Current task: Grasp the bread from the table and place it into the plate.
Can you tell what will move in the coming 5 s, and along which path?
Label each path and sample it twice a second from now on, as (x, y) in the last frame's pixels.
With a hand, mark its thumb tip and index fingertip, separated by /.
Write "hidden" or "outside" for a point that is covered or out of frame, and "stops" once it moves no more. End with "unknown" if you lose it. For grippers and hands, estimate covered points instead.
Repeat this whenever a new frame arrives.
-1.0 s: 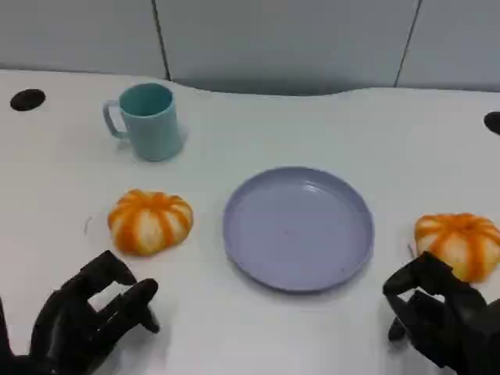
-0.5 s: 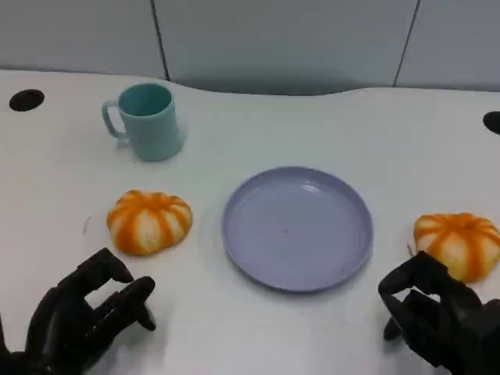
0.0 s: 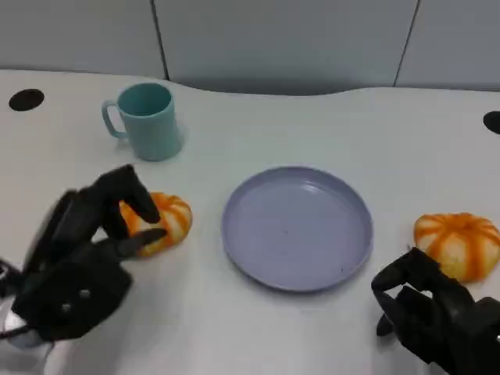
orange striped round bread: (150, 223) (150, 223) (150, 223) (149, 222) (148, 220) (165, 218) (238, 195) (284, 211) (297, 239) (297, 251) (297, 251)
left black robot hand: (163, 233)/(155, 218) (141, 216)/(164, 148) (159, 256)/(173, 183) (170, 263)/(177, 199) (169, 244)/(171, 208) (192, 216)/(179, 192) (260, 191)/(240, 172) (309, 213)/(297, 190) (318, 227)/(327, 176) (297, 190)/(313, 119) (252, 166)/(249, 109)

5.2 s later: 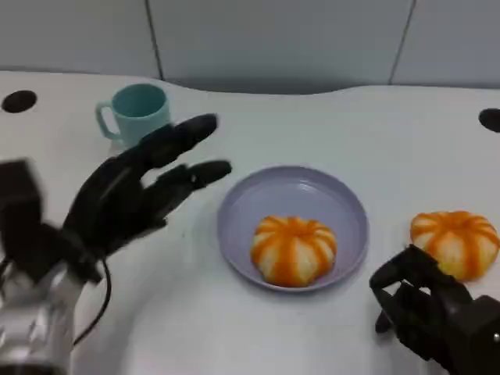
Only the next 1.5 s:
left black robot hand: (229, 166)/(215, 121) (135, 268)/(151, 244) (138, 278)/(142, 262) (142, 287)/(134, 279)

